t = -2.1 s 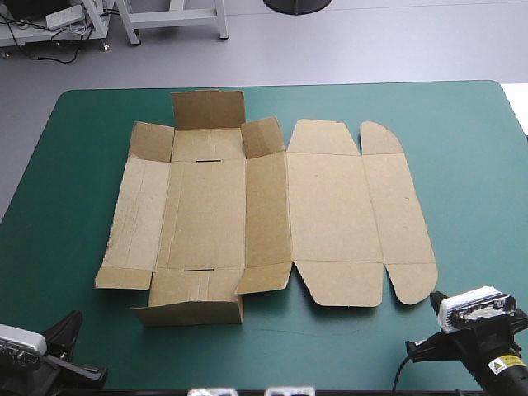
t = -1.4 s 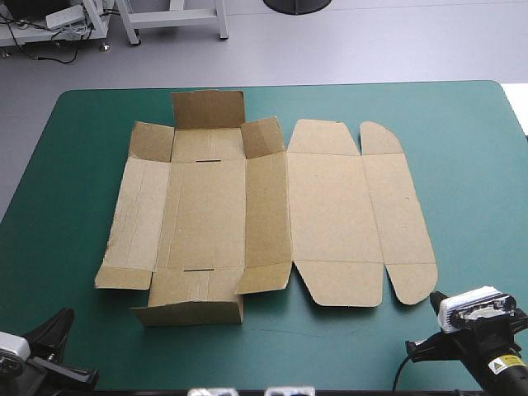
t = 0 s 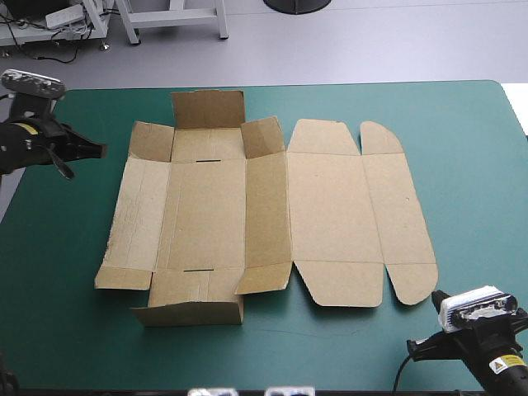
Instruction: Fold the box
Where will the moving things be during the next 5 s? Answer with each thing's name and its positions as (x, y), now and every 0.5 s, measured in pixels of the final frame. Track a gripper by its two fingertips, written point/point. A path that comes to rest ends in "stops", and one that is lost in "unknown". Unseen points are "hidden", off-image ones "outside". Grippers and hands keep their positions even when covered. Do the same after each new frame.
brown cardboard box: (266, 213) (266, 213) (266, 213) (266, 213) (266, 212) (269, 212) (280, 215) (296, 216) (307, 214) (307, 223) (307, 232)
left gripper: (16, 128)/(68, 134) (54, 167)/(64, 177) (74, 196)/(88, 202) (94, 213)/(110, 215) (113, 218)/(131, 219) (133, 224)/(148, 224) (155, 222)/(162, 222) (169, 196)/(174, 197) (184, 166)/(189, 169) (212, 157)/(215, 161) (240, 147)/(241, 153)
right gripper: (435, 293)/(501, 295) (436, 293)/(502, 295) (438, 293)/(504, 295) (441, 294)/(505, 295) (444, 295)/(507, 295) (444, 295)/(507, 295) (444, 295)/(507, 295) (442, 294)/(506, 295) (441, 291)/(505, 294) (445, 288)/(510, 292) (449, 286)/(515, 290)

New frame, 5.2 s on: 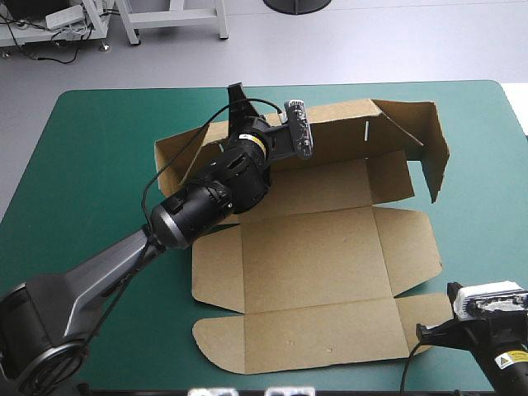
brown cardboard box: (307, 235) (299, 248) (295, 253) (294, 252) (293, 252) (288, 257) (284, 260) (283, 260) (283, 259) (282, 258) (280, 255)
left gripper: (249, 144)/(250, 150) (253, 155)/(254, 162) (257, 156)/(257, 163) (258, 155)/(259, 162) (257, 155)/(258, 162) (256, 156)/(257, 162) (256, 156)/(257, 162) (258, 155)/(259, 162) (259, 155)/(260, 161) (257, 153)/(258, 160) (251, 151)/(251, 158)
right gripper: (450, 285)/(516, 290) (468, 238)/(526, 242) (479, 142)/(523, 145) (458, 106)/(486, 109) (419, 124)/(430, 128) (402, 149)/(407, 154) (396, 168)/(400, 175) (387, 175)/(392, 183) (378, 183)/(383, 192) (370, 187)/(376, 197) (365, 188)/(371, 198)

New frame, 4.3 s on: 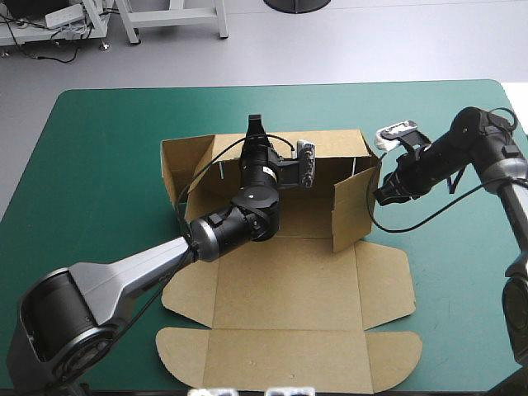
brown cardboard box: (283, 259) (281, 256) (279, 253) (279, 252) (279, 252) (278, 252) (277, 251) stops
left gripper: (260, 154)/(261, 161) (254, 152)/(254, 159) (248, 150)/(248, 157) (247, 150)/(248, 157) stops
right gripper: (373, 186)/(379, 196) (367, 187)/(374, 197) (363, 187)/(370, 197) (387, 167)/(393, 175) (392, 147)/(397, 154) (382, 151)/(387, 157) (377, 158)/(382, 164) (366, 165)/(371, 172) (367, 167)/(373, 174) (371, 168)/(377, 175) (375, 166)/(381, 173)

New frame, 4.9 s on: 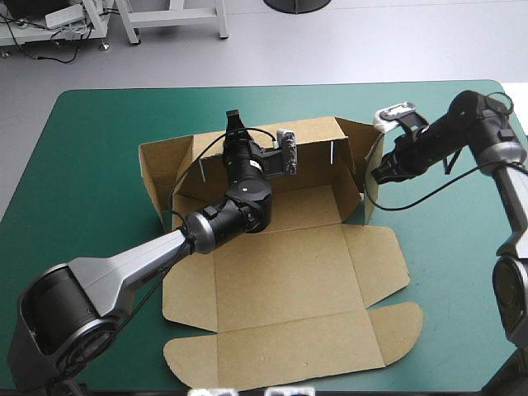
right gripper: (374, 168)/(380, 176) (379, 157)/(384, 164) (383, 146)/(388, 152) (379, 155)/(383, 161) (369, 177)/(373, 182) (363, 184)/(367, 190) (384, 151)/(389, 156) (384, 143)/(388, 148) (375, 151)/(379, 157) (360, 177)/(364, 183) (351, 182)/(355, 188)

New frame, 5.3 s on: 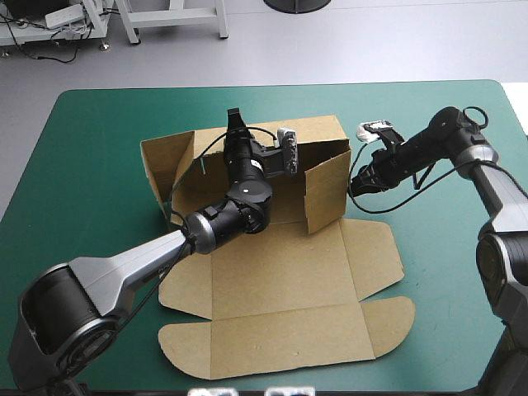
brown cardboard box: (270, 244) (269, 243) (269, 242) (269, 240) (267, 236) (267, 229) (270, 227) (273, 223) (276, 219) (279, 216) (282, 215)
left gripper: (244, 147)/(245, 153) (244, 147)/(245, 153) (244, 146)/(245, 153) (244, 146)/(245, 152) (243, 145)/(244, 151) (241, 144)/(241, 150) (239, 144)/(240, 151) (238, 144)/(239, 151) (237, 144)/(238, 151) (241, 141)/(242, 154) (250, 136)/(252, 162)
right gripper: (346, 185)/(350, 191) (345, 184)/(350, 191) (345, 184)/(350, 191) (344, 183)/(349, 191) (340, 182)/(345, 191) (330, 171)/(334, 178) (327, 162)/(330, 170) (320, 147)/(324, 156) (317, 136)/(320, 143) (318, 129)/(320, 134) (321, 126)/(324, 130)

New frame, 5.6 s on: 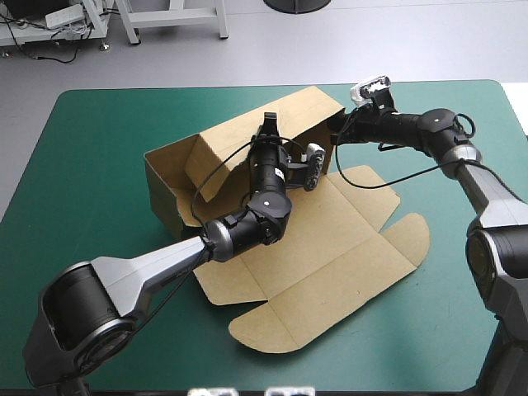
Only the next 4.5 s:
brown cardboard box: (285, 213) (286, 214) (283, 211) (279, 218) (290, 246) (305, 262) (315, 269) (320, 255) (324, 255) (328, 254)
left gripper: (262, 129)/(264, 171) (275, 138)/(278, 182) (304, 150)/(310, 197) (293, 170)/(313, 211) (221, 149)/(267, 179) (105, 122)/(158, 138) (43, 106)/(97, 116) (55, 106)/(106, 120) (66, 110)/(115, 125) (74, 113)/(122, 130)
right gripper: (326, 121)/(328, 126) (325, 121)/(327, 126) (327, 123)/(330, 128) (334, 135)/(337, 139) (348, 155)/(352, 158) (362, 168)/(367, 171) (369, 170)/(374, 172) (355, 148)/(360, 150) (348, 148)/(353, 149) (357, 142)/(362, 142)

